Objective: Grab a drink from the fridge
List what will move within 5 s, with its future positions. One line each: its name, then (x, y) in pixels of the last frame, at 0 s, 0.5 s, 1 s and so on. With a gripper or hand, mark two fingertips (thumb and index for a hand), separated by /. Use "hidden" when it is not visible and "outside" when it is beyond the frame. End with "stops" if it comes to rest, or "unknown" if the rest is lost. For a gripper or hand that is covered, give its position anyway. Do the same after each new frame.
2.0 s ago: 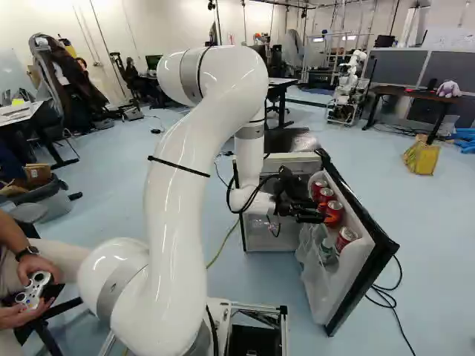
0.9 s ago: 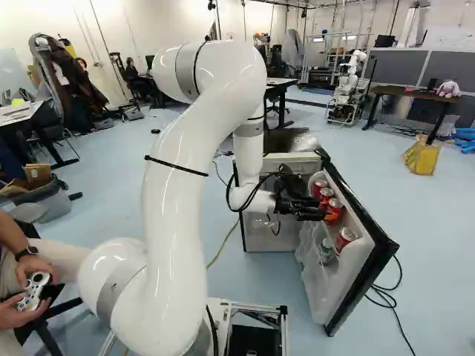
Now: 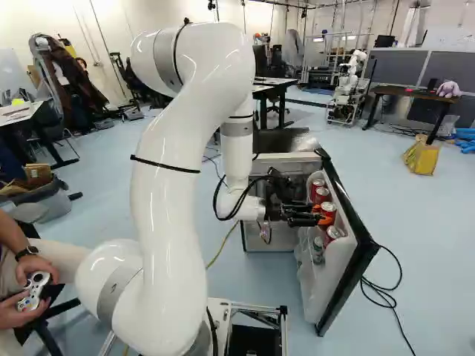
red soda can: (327, 215) (320, 214) (306, 212) (294, 202) (289, 191) (282, 180) (276, 170) (269, 161) (261, 162) (254, 160) (249, 158)
robot gripper: (332, 220)/(326, 207) (326, 219)/(320, 206) (312, 216)/(305, 204) (299, 205)/(289, 196) (294, 194)/(283, 185) (288, 184)/(277, 175) (282, 173)/(270, 165) (275, 164)/(263, 157) (268, 158)/(254, 156) (262, 156)/(247, 155) (256, 154)/(241, 153)

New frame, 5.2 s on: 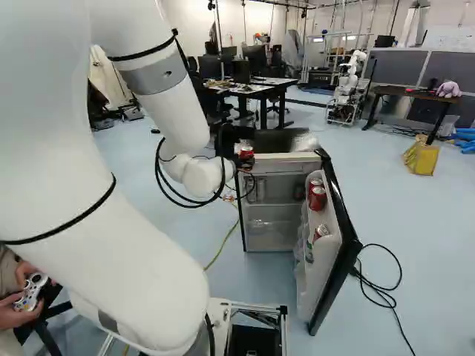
red soda can: (246, 157) (248, 151) (251, 147) (254, 143) (258, 140) (263, 137) (265, 138) stops
robot gripper: (254, 154)/(239, 153) (255, 149)/(240, 148) (258, 145)/(243, 144) (261, 141)/(247, 140) (266, 137)/(251, 136) (271, 135)/(256, 134) (273, 136)/(258, 135) (274, 137)/(259, 137) (277, 139)/(259, 137) (282, 140)/(256, 138) (289, 142)/(262, 138)

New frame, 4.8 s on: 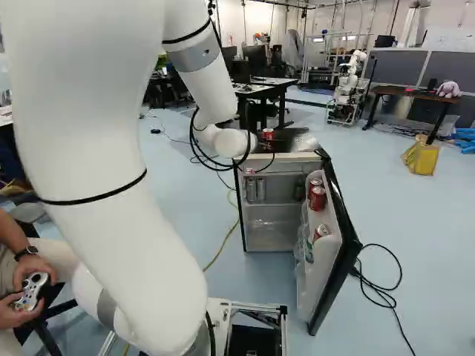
robot gripper: (284, 141)/(256, 138) (295, 144)/(270, 138) (307, 150)/(287, 141) (318, 161)/(305, 148) (324, 172)/(317, 156) (338, 169)/(329, 156) (352, 174)/(341, 160) (363, 185)/(353, 169) (372, 193)/(363, 178) (378, 198)/(370, 188) (382, 203)/(375, 197)

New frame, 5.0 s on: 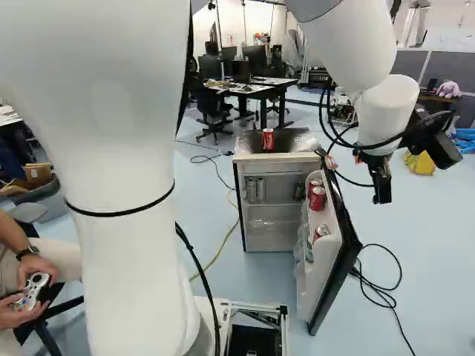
black mini fridge door: (327, 244) (327, 244) (327, 244) (327, 244) (316, 242) (306, 240) (295, 237) (286, 231) (282, 225) (281, 220) (280, 217)
robot gripper: (382, 203)/(375, 197) (379, 211)/(371, 208) (376, 219)/(367, 217) (373, 223)/(364, 220) (361, 223)/(354, 220) (350, 223)/(343, 220) (338, 223)/(332, 220) (327, 222)/(321, 220) (318, 222)/(312, 221) (315, 228)/(307, 228) (313, 225)/(306, 226)

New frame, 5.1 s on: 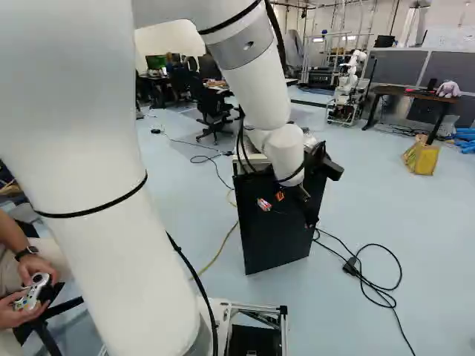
black mini fridge door: (280, 216) (280, 215) (280, 214) (281, 214) (281, 213) (281, 211) (281, 209) stops
robot gripper: (313, 224)/(306, 226) (306, 215)/(289, 213) (298, 205)/(272, 200) (290, 196)/(255, 186) (285, 192)/(250, 184) (282, 188)/(247, 181) (280, 185)/(246, 178) (279, 181)/(246, 176) (278, 182)/(246, 176) (276, 185)/(243, 179) (275, 179)/(241, 174)

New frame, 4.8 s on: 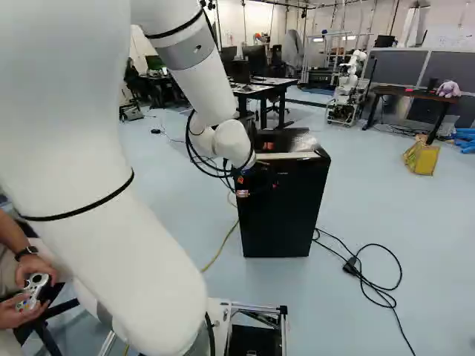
robot gripper: (275, 185)/(240, 179) (276, 171)/(243, 165) (276, 156)/(245, 150) (278, 148)/(247, 144) (279, 146)/(249, 142) (280, 143)/(252, 140) (282, 140)/(254, 138) (283, 138)/(256, 137) (283, 137)/(256, 136) (283, 136)/(257, 136) (277, 136)/(259, 136)
hand on the left: (30, 295)/(48, 301) (29, 295)/(48, 301) (29, 295)/(48, 301) (28, 295)/(48, 300) (27, 294)/(48, 300) (26, 294)/(48, 300) (26, 294)/(49, 300) (24, 296)/(49, 300) (23, 301)/(49, 300) stops

